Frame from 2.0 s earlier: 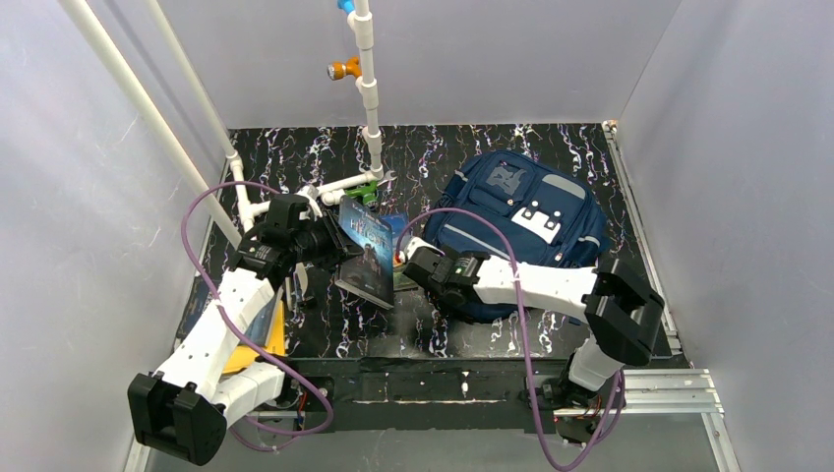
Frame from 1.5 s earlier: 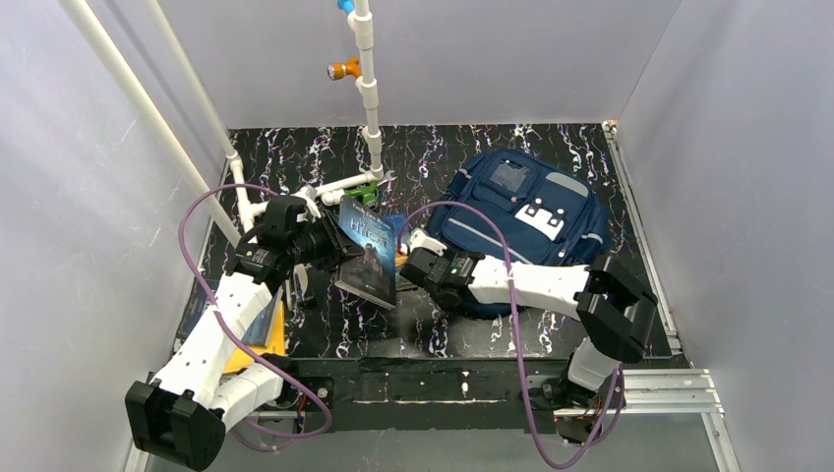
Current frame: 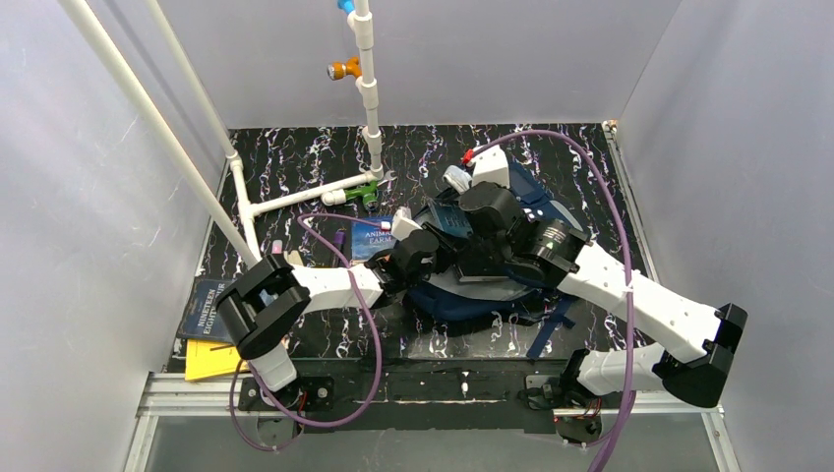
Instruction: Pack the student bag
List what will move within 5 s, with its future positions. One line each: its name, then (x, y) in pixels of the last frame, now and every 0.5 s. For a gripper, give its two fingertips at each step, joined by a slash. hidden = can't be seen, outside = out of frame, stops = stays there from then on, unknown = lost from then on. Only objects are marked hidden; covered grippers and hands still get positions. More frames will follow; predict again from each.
navy blue backpack: (496, 246) (496, 249) (493, 247) (493, 247) (494, 248) (495, 249) (519, 245) (536, 239) (540, 237) stops
dark teal-covered book: (465, 239) (466, 235) (482, 229) hidden hidden hidden hidden hidden hidden hidden hidden
left gripper: (459, 245)/(455, 254) (459, 246)/(453, 255) (477, 237)/(473, 247) (479, 231)/(480, 246) (480, 225)/(486, 245) (481, 219)/(493, 244) (406, 224)/(425, 252) (370, 228)/(386, 262) (362, 224)/(377, 262) (362, 229)/(378, 267) (362, 234)/(379, 271)
right gripper: (457, 186)/(465, 183) (459, 183)/(466, 179) (461, 179)/(469, 175) (466, 177)/(473, 174) (470, 176)/(478, 172) (475, 175)/(483, 171) (499, 175)/(506, 171) (490, 228)/(508, 225) (459, 245)/(481, 246) (436, 260)/(451, 270) (413, 275)/(422, 293)

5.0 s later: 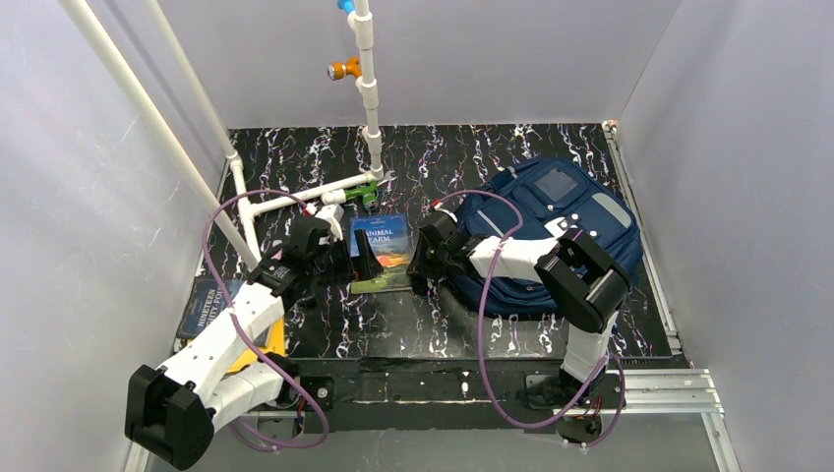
left gripper: (362, 233)/(379, 271) (366, 238)/(379, 275) (367, 236)/(380, 273) (366, 236)/(380, 272) (365, 235)/(379, 272) (365, 227)/(381, 265) (376, 248)/(366, 265) (375, 252)/(358, 265) (381, 247)/(364, 261) stops
right gripper: (413, 275)/(422, 293) (409, 275)/(421, 293) (409, 275)/(421, 293) (404, 271)/(419, 290) (401, 269)/(417, 286) (403, 267)/(416, 276) (403, 253)/(411, 260) (402, 252)/(409, 258) (403, 253)/(411, 261) (410, 266)/(417, 271) (416, 265)/(428, 271)

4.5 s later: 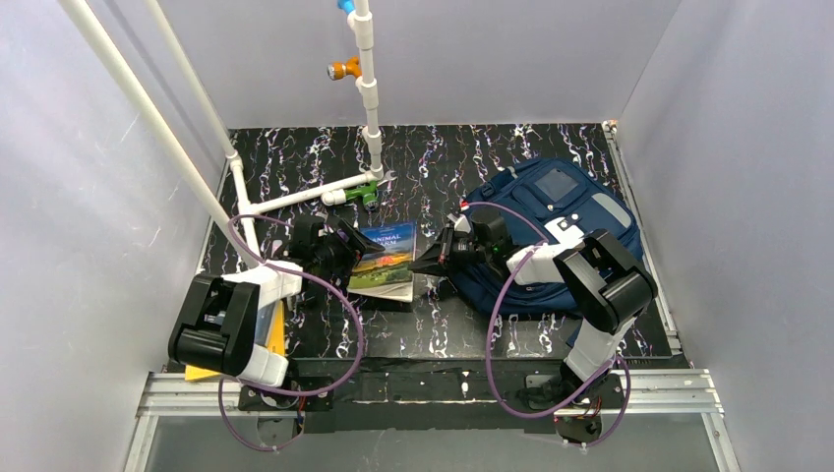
navy blue backpack: (545, 236) (545, 236) (545, 236) (545, 236) (545, 236) (545, 235) (545, 233) (534, 233) (521, 235) (513, 235) (513, 234)
Animal Farm book: (384, 262) (387, 262) (390, 261) (378, 257) (370, 258) (384, 266) (396, 271) (420, 269) (451, 259) (483, 234) (500, 219)
left gripper: (383, 249)/(366, 261) (382, 249)/(368, 260) (381, 249)/(369, 259) (368, 246)/(359, 254) (361, 246)/(353, 254) (377, 253)/(367, 260) (390, 256)/(380, 263) (413, 253)/(403, 261) (442, 246)/(434, 254) (471, 227)/(463, 235) (488, 215)/(482, 224)
right gripper: (409, 266)/(416, 271) (415, 265)/(427, 271) (422, 265)/(438, 270) (429, 263)/(446, 273) (433, 270)/(448, 282) (431, 285)/(445, 293) (429, 293)/(444, 300) (463, 237)/(474, 238) (493, 190)/(501, 184) stops

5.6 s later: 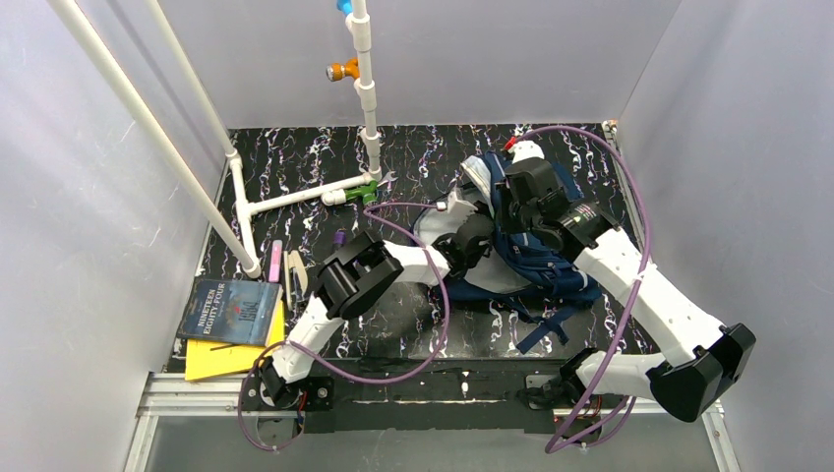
left gripper: (508, 222)/(504, 232) (512, 220)/(508, 231) (512, 219)/(509, 230) (523, 200)/(526, 217) (510, 204)/(515, 226) (471, 197)/(480, 232) (407, 196)/(420, 240) (317, 209)/(331, 254) (267, 220)/(283, 266) (251, 228)/(270, 276) (241, 235)/(261, 285)
right gripper: (495, 186)/(503, 181) (498, 186)/(505, 181) (499, 185)/(507, 180) (508, 180)/(516, 175) (503, 183)/(511, 178) (500, 190)/(507, 185) (467, 202)/(472, 207) (388, 219)/(387, 248) (335, 239)/(333, 279) (305, 262)/(305, 302) (285, 267)/(279, 305)

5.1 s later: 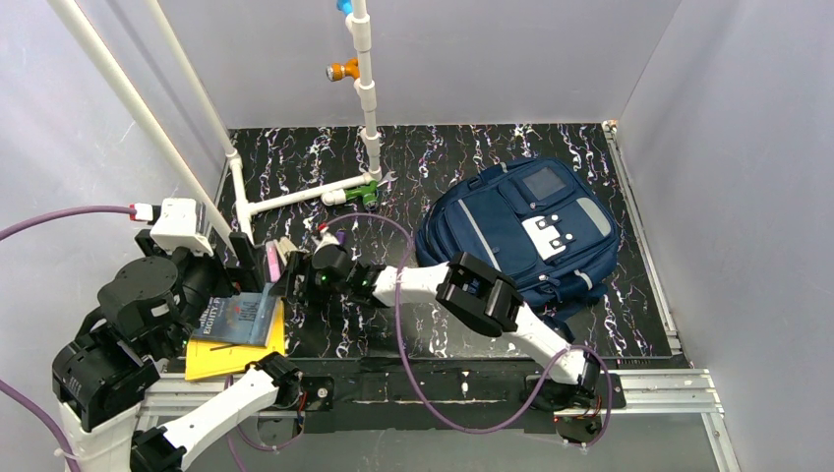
Nineteen Eighty-Four book: (232, 312) (232, 311) (229, 310) (225, 310) (224, 310) (225, 310) (237, 309) (262, 305) (270, 305) stops
beige stapler: (291, 262) (294, 256) (297, 255) (294, 253) (293, 250) (291, 246) stops
left gripper: (241, 235)/(262, 286) (257, 226)/(272, 278) (266, 221)/(277, 272) (265, 228)/(275, 281) (266, 231)/(278, 284) (268, 234)/(282, 287) (273, 236)/(287, 289) (282, 235)/(295, 288) stops
right gripper: (287, 258)/(275, 296) (301, 251)/(286, 284) (282, 273)/(265, 305) (285, 261)/(274, 296) (285, 262)/(275, 297) (288, 259)/(277, 294) (297, 256)/(286, 289) (313, 246)/(303, 279) (311, 274)/(308, 299) (302, 314)/(309, 330) (292, 322)/(303, 337)

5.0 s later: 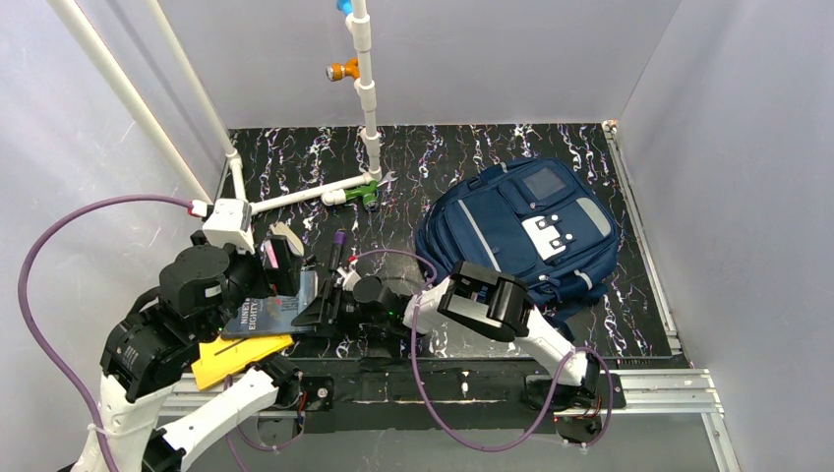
Nineteen Eighty-Four book: (270, 304) (270, 301) (301, 270) (395, 194) (418, 168) (419, 162) (403, 178) (377, 205) (351, 232) (339, 250) (348, 258)
left gripper: (280, 240)/(296, 293) (283, 239)/(300, 292) (309, 243)/(300, 280) (322, 193)/(349, 241) (396, 172)/(378, 210) (416, 170)/(399, 190) (401, 188)/(390, 200) (375, 216)/(365, 226) (348, 244)/(340, 253) (338, 260)/(330, 269) (344, 267)/(335, 275)
right gripper: (292, 322)/(302, 338) (303, 316)/(312, 326) (335, 282)/(344, 288) (419, 217)/(427, 224) (439, 198)/(447, 206) (442, 194)/(449, 203) (433, 208)/(441, 217) (416, 232)/(428, 242) (399, 256)/(415, 267) (394, 269)/(413, 279) (404, 256)/(422, 267)

